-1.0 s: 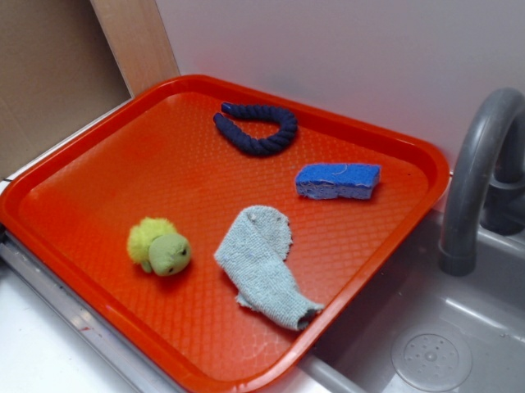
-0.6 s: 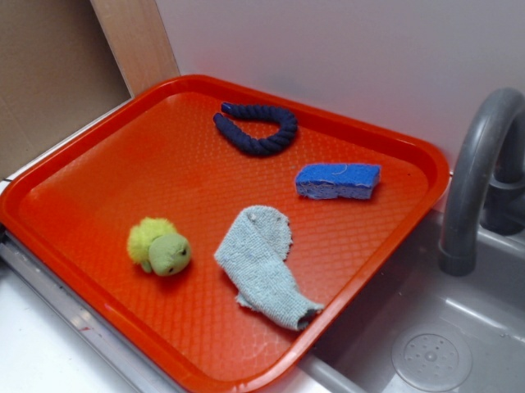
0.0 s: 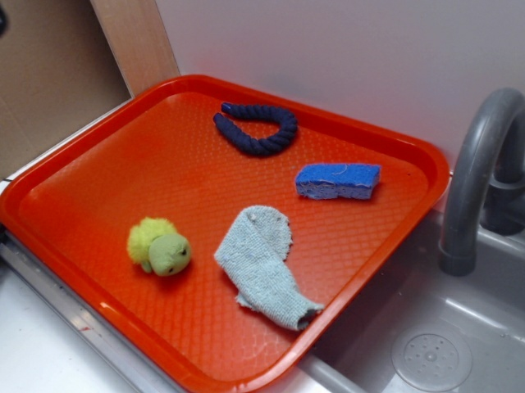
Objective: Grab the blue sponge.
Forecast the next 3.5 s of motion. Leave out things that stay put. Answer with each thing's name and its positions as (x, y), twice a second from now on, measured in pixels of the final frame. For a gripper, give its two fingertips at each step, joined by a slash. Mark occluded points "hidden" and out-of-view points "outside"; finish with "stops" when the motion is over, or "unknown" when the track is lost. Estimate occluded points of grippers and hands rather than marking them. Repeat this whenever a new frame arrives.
blue sponge: (338, 181) (338, 181) (338, 181) (338, 181) (338, 183) (322, 181) (262, 117) (115, 22)
robot's right gripper: outside (100, 16)/(112, 53) (228, 48)/(239, 93) (306, 109)/(309, 156) (337, 162)/(339, 209) (338, 167)/(341, 202) (267, 102)/(276, 132) outside/(148, 8)

